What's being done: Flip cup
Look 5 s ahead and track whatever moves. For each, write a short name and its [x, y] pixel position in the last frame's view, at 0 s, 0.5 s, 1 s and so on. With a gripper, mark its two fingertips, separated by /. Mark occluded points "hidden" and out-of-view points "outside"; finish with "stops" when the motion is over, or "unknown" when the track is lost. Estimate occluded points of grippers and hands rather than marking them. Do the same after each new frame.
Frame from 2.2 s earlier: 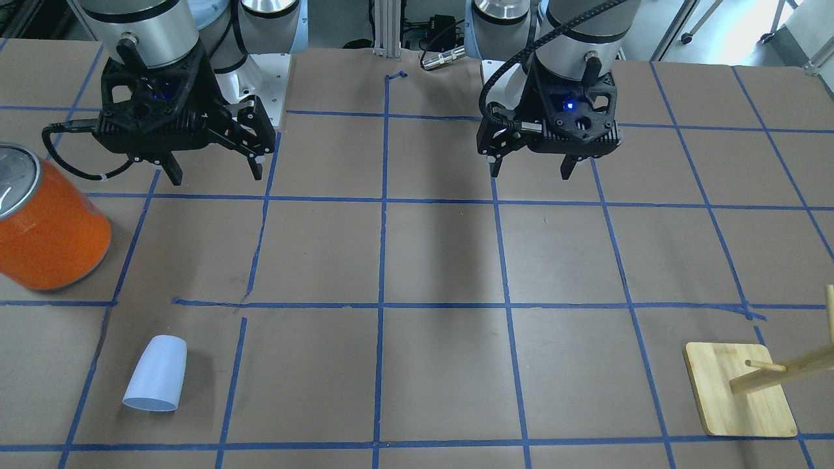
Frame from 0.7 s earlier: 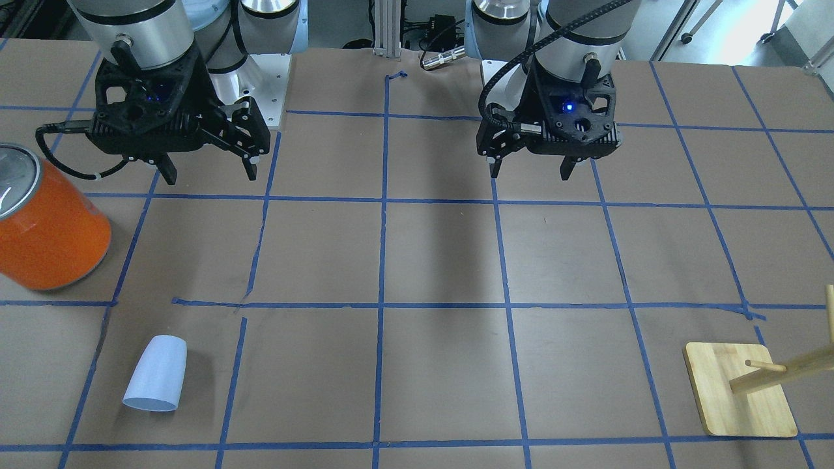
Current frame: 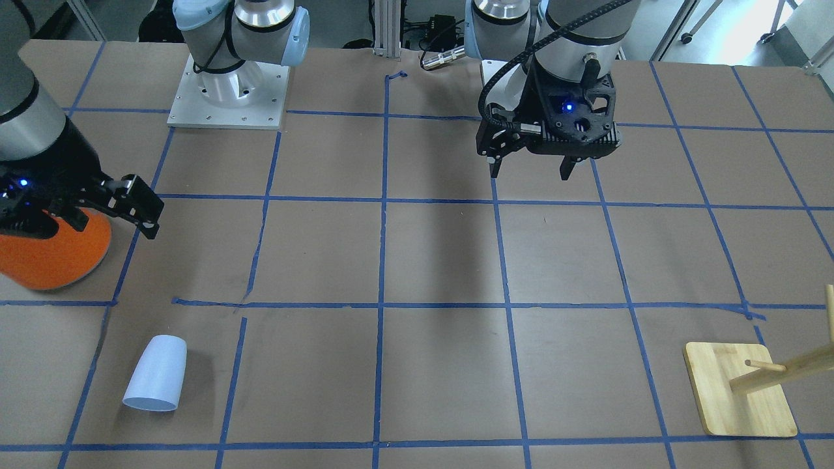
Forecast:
light blue cup: [156, 374] [156, 374] [156, 374] [156, 374] [166, 376] [175, 378] [207, 373] [325, 346] [392, 327] [407, 317] [407, 311]
robot's right gripper: [155, 230]/[88, 223] [154, 304]/[96, 300] [171, 345]/[118, 343] [180, 366]/[129, 364] [184, 375]/[135, 373] [182, 377]/[139, 375] [232, 362]/[186, 371] [347, 323]/[306, 345] [399, 301]/[374, 334] [412, 298]/[405, 333] [407, 294]/[407, 329]

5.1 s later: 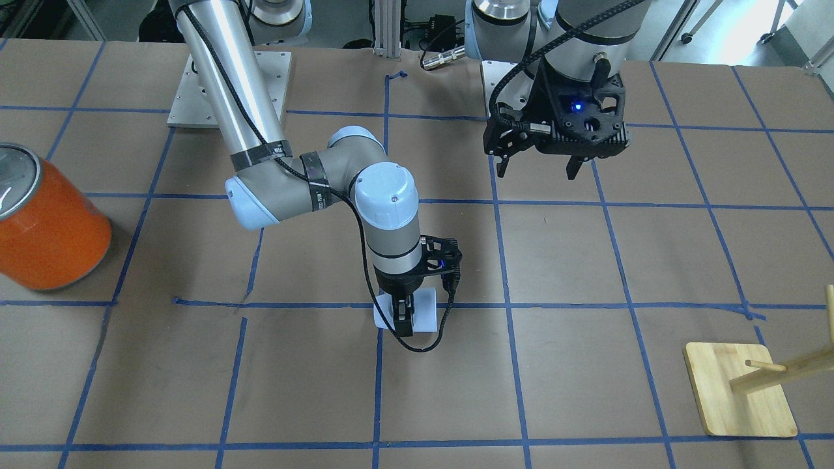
robot's left gripper: [565, 177]/[501, 176] [561, 177]/[498, 175] [561, 176]/[498, 175] [557, 182]/[496, 180] [530, 208]/[473, 201] [493, 250]/[443, 239] [474, 287]/[429, 274] [460, 300]/[422, 283] [457, 305]/[425, 287] [440, 308]/[413, 291] [432, 308]/[407, 292]
robot's right gripper: [407, 295]/[407, 330] [409, 297]/[409, 332] [407, 286]/[407, 328] [386, 253]/[379, 298] [302, 183]/[265, 225] [228, 129]/[164, 157] [223, 133]/[153, 138] [223, 137]/[153, 138] stops

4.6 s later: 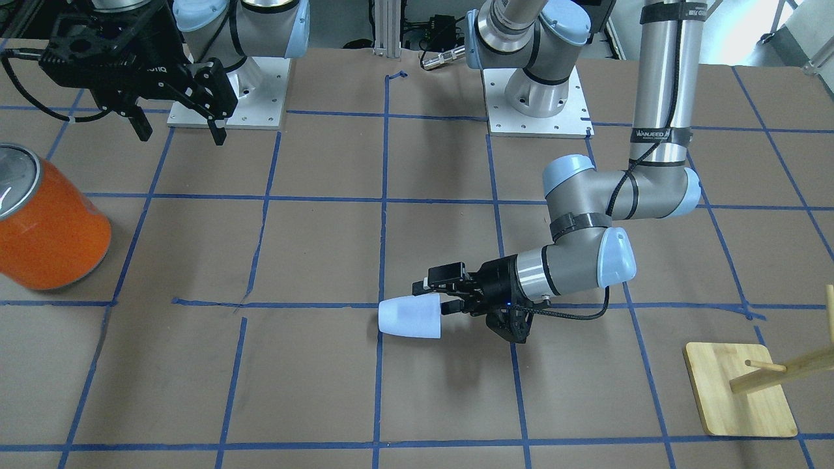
light blue cup: [410, 317] [410, 317] [408, 317] [406, 319] [404, 320] [485, 319] [551, 328] [586, 348] [605, 359] [611, 363] [611, 362]
robot's left gripper: [440, 308]/[413, 291] [431, 307]/[406, 292] [408, 301]/[396, 294] [398, 296]/[397, 295] [393, 302]/[391, 302] [457, 306]/[454, 306] [552, 303]/[548, 302] [588, 323]/[585, 322] [599, 337]/[596, 335] [602, 340]/[599, 339] [606, 339]/[603, 337]

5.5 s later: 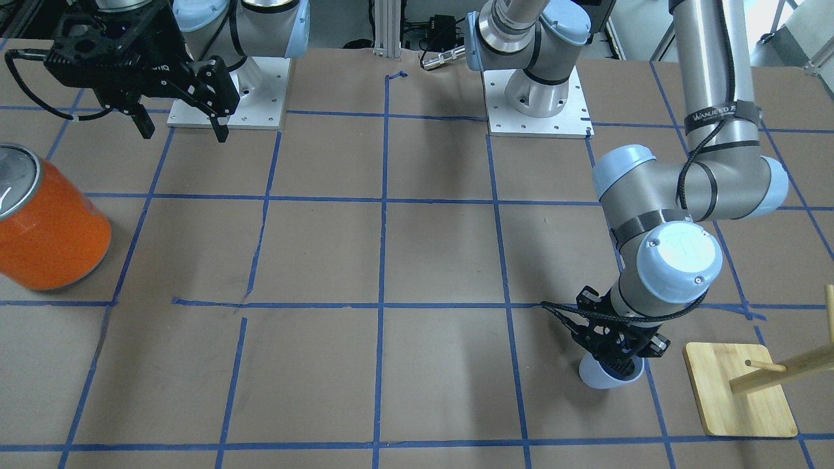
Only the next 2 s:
robot's left gripper: [615, 343]/[596, 330] [631, 345]/[582, 315] [626, 295]/[570, 271] [608, 209]/[545, 196] [591, 154]/[524, 152]

